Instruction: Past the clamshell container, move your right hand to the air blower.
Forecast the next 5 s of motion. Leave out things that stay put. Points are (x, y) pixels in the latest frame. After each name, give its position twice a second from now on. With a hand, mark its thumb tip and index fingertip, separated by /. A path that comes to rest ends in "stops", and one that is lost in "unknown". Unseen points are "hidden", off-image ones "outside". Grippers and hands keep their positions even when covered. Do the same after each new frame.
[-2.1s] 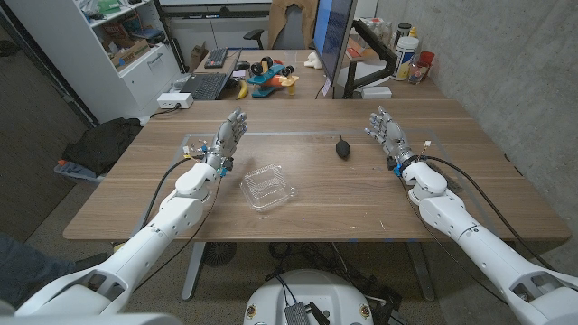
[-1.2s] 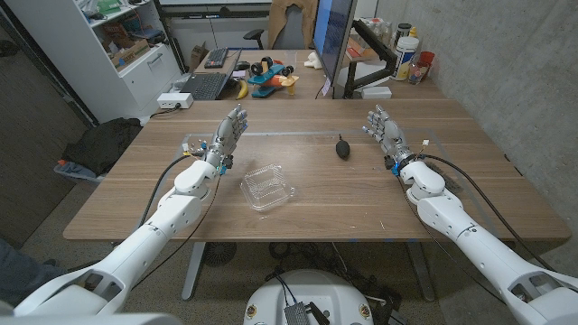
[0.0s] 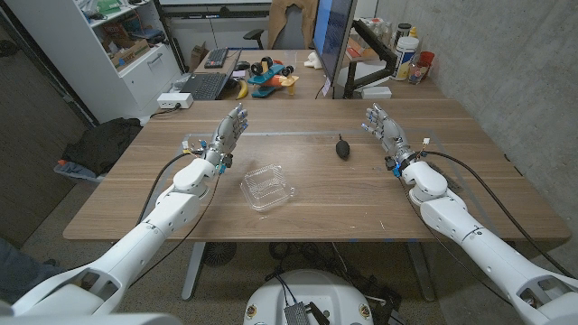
right robot hand: (368, 109)/(374, 103) (366, 107)/(371, 101) (364, 104)/(369, 99) (362, 102)/(366, 97) (360, 100)/(364, 96) (356, 100)/(359, 94) (351, 100)/(355, 92) (347, 100)/(351, 91) (343, 101)/(347, 90) (339, 104)/(343, 90) (337, 107)/(340, 91)

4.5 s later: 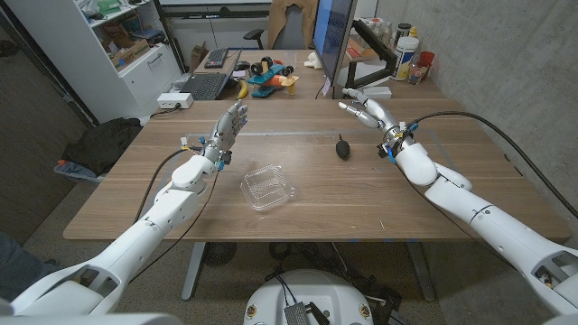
right robot hand: (339, 104)/(343, 90) (337, 107)/(340, 91) (334, 111)/(338, 93) (331, 115)/(335, 95) (328, 118)/(332, 99) (326, 123)/(330, 103) (325, 126)/(327, 107) (323, 129)/(326, 109) (322, 133)/(325, 113) (322, 136)/(326, 117) (322, 140)/(325, 122)

